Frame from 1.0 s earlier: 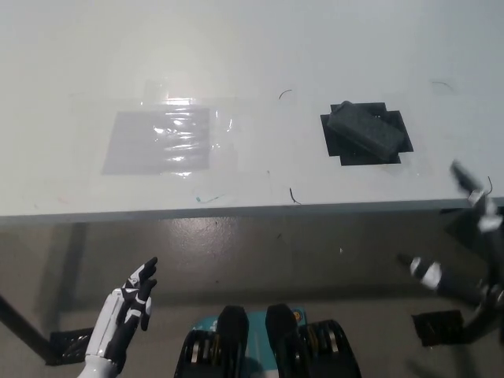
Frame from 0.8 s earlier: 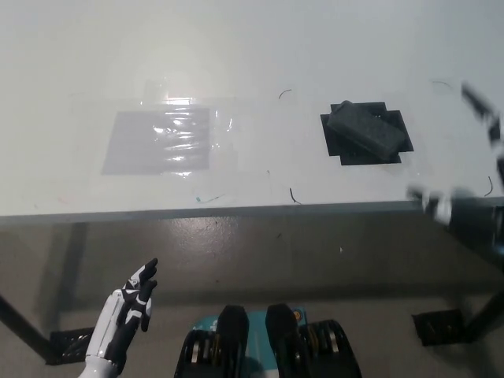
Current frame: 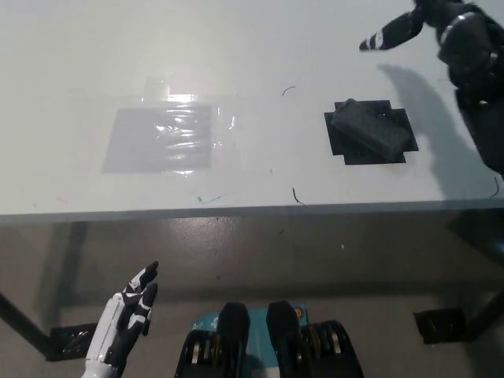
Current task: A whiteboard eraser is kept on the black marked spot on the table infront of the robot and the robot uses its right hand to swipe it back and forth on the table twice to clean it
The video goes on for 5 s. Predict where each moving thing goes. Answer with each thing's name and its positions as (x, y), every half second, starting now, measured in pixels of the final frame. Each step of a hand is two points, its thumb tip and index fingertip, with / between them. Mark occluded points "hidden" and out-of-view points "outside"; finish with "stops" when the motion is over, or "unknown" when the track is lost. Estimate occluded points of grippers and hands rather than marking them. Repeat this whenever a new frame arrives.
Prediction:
dark whiteboard eraser: (369, 129) (369, 129) (369, 129) (369, 129) (369, 129) (380, 107) (386, 84) (376, 115) (359, 118) (192, 139) (238, 126)
left robot hand: (154, 285)/(156, 263) (152, 296)/(153, 265) (153, 301)/(152, 266) (153, 301)/(152, 267) (155, 302)/(152, 267) (156, 302)/(154, 266) (157, 299)/(154, 263) (157, 309)/(153, 274) (157, 317)/(152, 283) stops
right robot hand: (361, 47)/(402, 0) (365, 89)/(375, 20) (369, 103)/(373, 43) (370, 145)/(374, 92) (378, 152)/(385, 104) (378, 131)/(397, 86) (378, 111)/(402, 72) (372, 143)/(392, 102) (353, 145)/(374, 102) (195, 172)/(205, 124) (239, 154)/(251, 113)

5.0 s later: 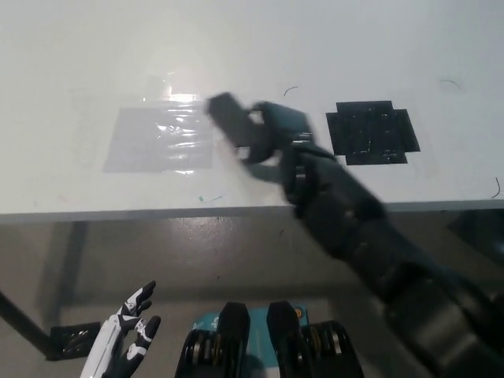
dark whiteboard eraser: (238, 126) (379, 124) (487, 126) (493, 125) (440, 126) (363, 123) (367, 124) (373, 124) stops
right robot hand: (239, 154)/(251, 113) (375, 148)/(395, 107) (477, 151)/(502, 108) outside (431, 148)/(456, 113) (359, 148)/(382, 107) (358, 139)/(384, 97) (343, 95)/(382, 42) (355, 115)/(396, 39) (341, 278)/(362, 185) (333, 375)/(345, 292)

